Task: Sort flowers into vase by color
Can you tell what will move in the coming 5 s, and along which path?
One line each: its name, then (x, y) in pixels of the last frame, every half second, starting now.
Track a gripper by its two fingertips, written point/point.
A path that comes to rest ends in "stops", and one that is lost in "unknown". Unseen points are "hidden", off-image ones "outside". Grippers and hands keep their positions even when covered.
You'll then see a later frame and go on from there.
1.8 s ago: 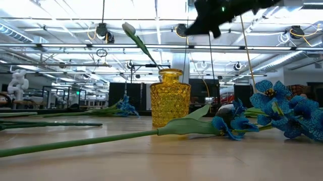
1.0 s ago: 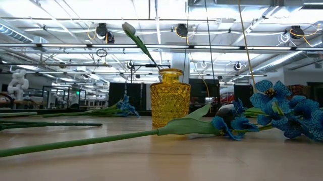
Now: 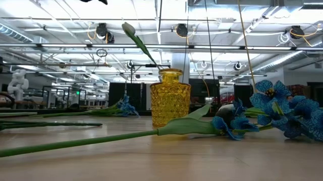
white and blue tulip: (160, 14) (161, 17) (159, 18) (172, 19) (185, 22) (182, 25) (180, 28) (177, 33) (174, 39) (175, 47) (174, 48)
robot's left gripper: outside outside outside outside outside (117, 22)/(119, 19) (116, 39)/(118, 37) stops
robot's right gripper: outside outside outside outside (176, 9)/(177, 10) (177, 25)/(177, 26) (172, 32)/(172, 33) (172, 34)/(172, 34) (167, 47)/(167, 48) (167, 51)/(170, 56) (180, 36)/(186, 47)

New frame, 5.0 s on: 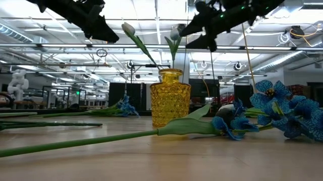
white and blue tulip: (253, 112) (253, 112) (253, 112) (253, 112) (253, 114) (247, 111) (247, 36) (232, 9) (207, 14) (183, 18) (179, 25)
robot's left gripper: (116, 40)/(118, 39) (116, 41)/(118, 38) (116, 41)/(118, 38) (120, 47)/(122, 45) (122, 49)/(125, 47) (122, 49)/(124, 47) (123, 49)/(125, 47) (119, 34)/(122, 32) (113, 2)/outside outside outside
robot's right gripper: (180, 36)/(186, 47) (227, 52)/(229, 64) (260, 58)/(261, 73) (277, 90)/(278, 99) (264, 115)/(265, 121) (258, 115)/(258, 115) (239, 47)/(239, 48) outside outside outside outside

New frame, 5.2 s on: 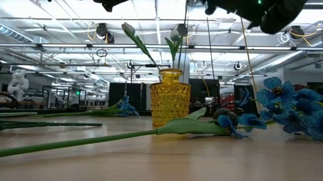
white and blue tulip: (184, 28) (185, 27) (182, 27) (181, 28) (180, 28) (179, 29) (177, 33) (184, 39) (194, 40) (196, 40) (197, 39)
robot's right gripper: outside outside (183, 2)/(183, 2) (181, 4)/(181, 4) (179, 6)/(179, 6) (177, 10)/(178, 10) (175, 18)/(175, 21) (170, 37)/(173, 44) (186, 38)/(190, 49) (205, 48)/(208, 58) (213, 62)/(216, 68)

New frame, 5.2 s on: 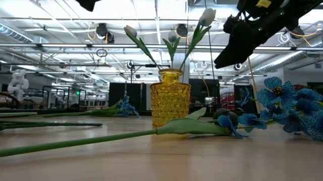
bunch of small blue flowers: (107, 110) (107, 110) (107, 110) (107, 110) (107, 110) (108, 110) (109, 110) (111, 106) (109, 90) (102, 62) (95, 34)
robot's left gripper: outside (93, 29)/(84, 23) (102, 46)/(104, 50) (97, 86)/(102, 88) (98, 102)/(103, 102) (96, 112)/(101, 114) (96, 114)/(100, 115) (103, 110)/(104, 110) (99, 106)/(100, 105) (94, 102)/(94, 100) (76, 59)/(74, 56)

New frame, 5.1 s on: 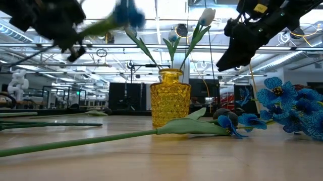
bunch of small blue flowers: (93, 28) (97, 4) (117, 7) (117, 7) (127, 5) (139, 4) (142, 5) (156, 5) (159, 8) (160, 10) (162, 12)
robot's left gripper: (80, 40)/(77, 36) outside outside outside outside outside outside outside outside outside outside
robot's right gripper: (216, 66)/(218, 71) (221, 41)/(222, 49) outside/(223, 9) outside outside outside outside outside outside (156, 2)/(156, 2) (159, 9)/(159, 9)

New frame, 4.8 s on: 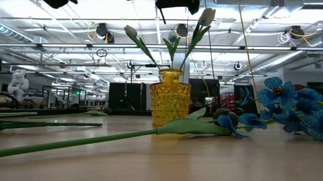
bunch of small blue flowers: (161, 11) (161, 13) (158, 15) (161, 17) (164, 19) (163, 19) (161, 20) (156, 24) (156, 26) (155, 32) (152, 35)
robot's left gripper: outside outside outside outside (169, 8)/(169, 6) (166, 3)/(166, 2) (165, 14)/(165, 13) (162, 25)/(162, 24) (161, 32)/(161, 28) (155, 54)/(155, 50) (136, 65)/(133, 60)
robot's right gripper: (158, 7)/(158, 7) (159, 9)/(160, 11) outside/(180, 7) outside outside outside outside outside outside outside outside

